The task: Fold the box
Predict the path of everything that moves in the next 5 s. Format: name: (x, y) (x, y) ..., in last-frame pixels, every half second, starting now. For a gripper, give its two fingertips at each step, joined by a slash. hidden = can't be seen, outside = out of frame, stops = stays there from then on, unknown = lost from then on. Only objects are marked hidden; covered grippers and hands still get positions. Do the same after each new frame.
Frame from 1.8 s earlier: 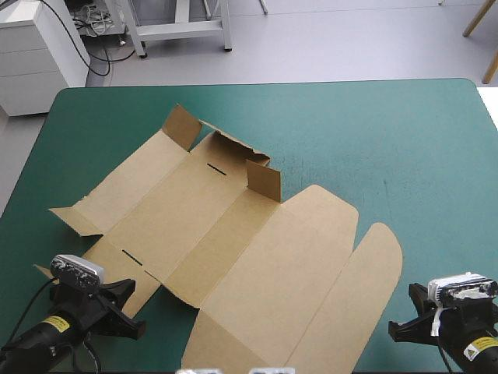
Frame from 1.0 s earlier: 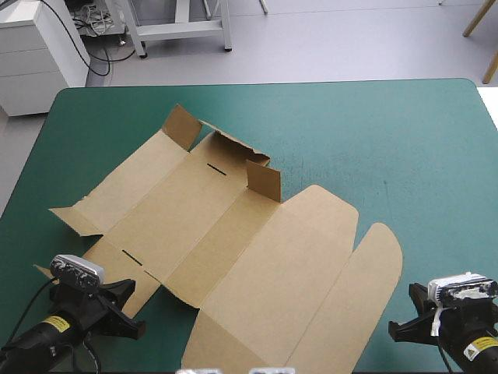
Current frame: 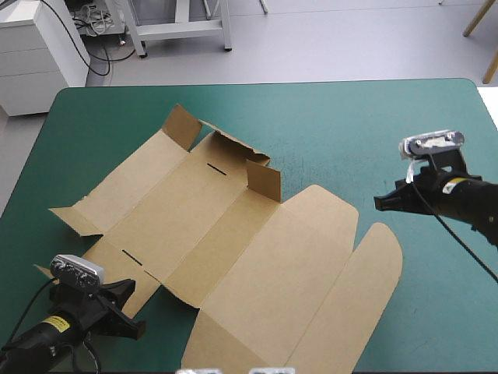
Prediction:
brown cardboard box: (232, 246) (232, 246) (232, 246) (232, 246) (232, 246) (232, 246) (232, 246) (233, 244) (231, 237) (232, 252) (233, 258)
right gripper: (395, 185)/(399, 181) (352, 175)/(353, 170) (308, 165)/(308, 160) (280, 161)/(275, 152) (278, 171)/(267, 152) (273, 180)/(261, 162) (269, 183)/(262, 173) (268, 179)/(265, 175) (257, 164)/(257, 159) (236, 178)/(236, 174) (247, 173)/(246, 165)

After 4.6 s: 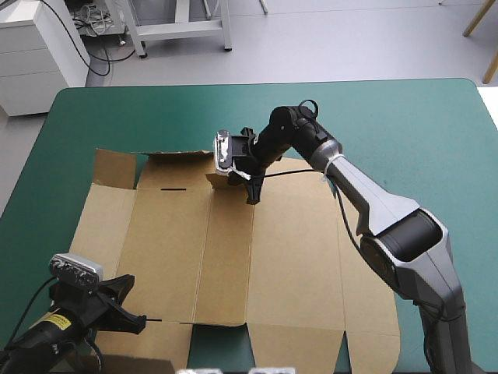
left gripper: (128, 275)/(134, 278) (128, 275)/(134, 278) (128, 275)/(134, 278) (128, 275)/(134, 278) (128, 275)/(134, 278) (128, 275)/(134, 278) (128, 275)/(134, 278) (116, 255)/(123, 259) (98, 227)/(107, 232) (81, 198)/(90, 205) (43, 219)/(46, 225)
right gripper: (230, 184)/(230, 179) (254, 169)/(253, 159) (279, 154)/(277, 139) (336, 141)/(334, 129) (408, 175)/(409, 169) (429, 251)/(433, 246) (419, 289)/(423, 285) (413, 296)/(417, 292) stops

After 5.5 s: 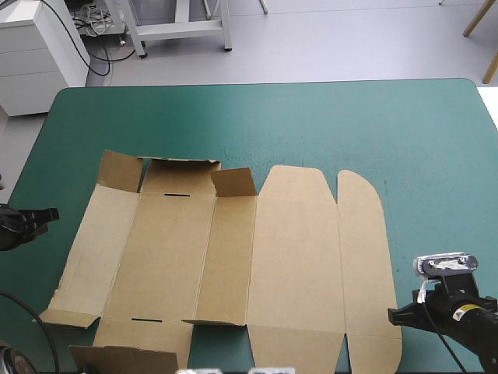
brown cardboard box: (233, 261) (233, 261) (233, 261) (233, 261) (234, 261) (235, 260) (237, 260) (237, 260) (240, 263) (257, 255) (274, 246)
left gripper: (43, 224)/(47, 229) (55, 242)/(61, 245) (67, 261)/(75, 260) (77, 272)/(87, 267) (85, 269)/(98, 259) (93, 270)/(110, 256) (104, 268)/(110, 264) (105, 268)/(110, 265) (110, 258)/(115, 254) (147, 218)/(152, 218) (185, 177)/(189, 180)

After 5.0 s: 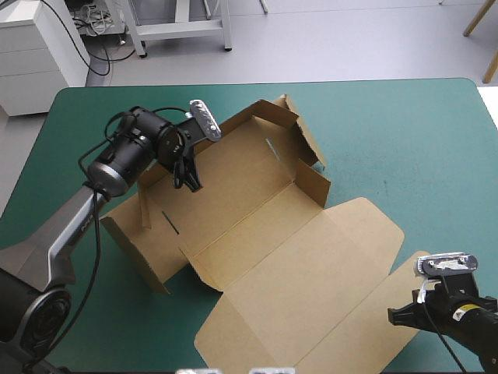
brown cardboard box: (275, 246) (287, 251) (300, 257) (306, 259) stops
left gripper: (186, 175)/(191, 178) (217, 173)/(223, 176) (249, 170)/(255, 173) (267, 171)/(273, 173) stops
right gripper: (412, 295)/(416, 291) (412, 295)/(416, 291) (412, 295)/(416, 291) (412, 295)/(416, 291) (408, 295)/(420, 289) (397, 296)/(427, 285) (399, 285)/(408, 263) (413, 213)/(415, 185) (408, 166)/(406, 141) (400, 164)/(398, 140) (400, 176)/(398, 152)

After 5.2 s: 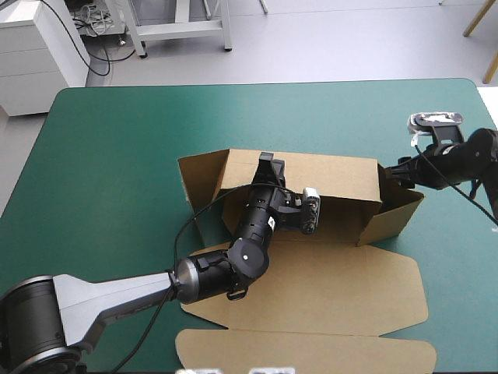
brown cardboard box: (305, 259) (294, 263) (293, 263) (292, 263) (291, 264) (288, 264) (288, 264) (288, 264) (289, 264) (291, 264) (297, 261)
right gripper: (402, 185)/(400, 160) (407, 200)/(407, 173) (407, 206)/(408, 179) (408, 211)/(409, 184) (400, 225)/(401, 199) (378, 254)/(375, 232) (371, 256)/(365, 233) (365, 258)/(355, 234) (365, 245)/(361, 220) (365, 230)/(368, 205) (362, 217)/(371, 194)

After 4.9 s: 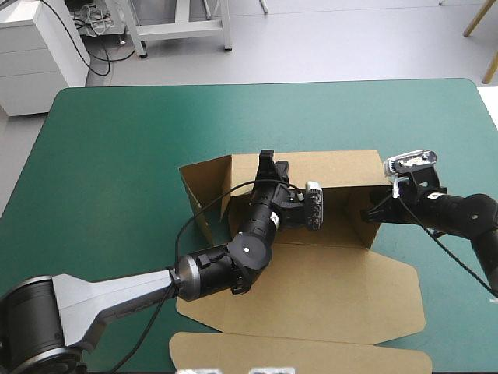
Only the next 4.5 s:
brown cardboard box: (296, 261) (302, 257) (303, 256) (304, 257) (305, 255) (306, 252) (302, 236) (301, 232) stops
left gripper: (276, 166)/(282, 168) (271, 165)/(277, 166) (280, 164)/(283, 181) (299, 172)/(297, 201) (232, 150)/(247, 175) (109, 104)/(153, 120) (90, 128)/(125, 141) (87, 135)/(121, 148) (87, 137)/(121, 150) (70, 147)/(95, 159)
right gripper: (363, 217)/(371, 194) (353, 211)/(367, 190) (354, 208)/(365, 192) (356, 205)/(364, 196) (355, 189)/(361, 184) (352, 166)/(358, 162) (344, 149)/(350, 145) (345, 143)/(350, 132) (350, 136)/(352, 114) (345, 145)/(349, 123)

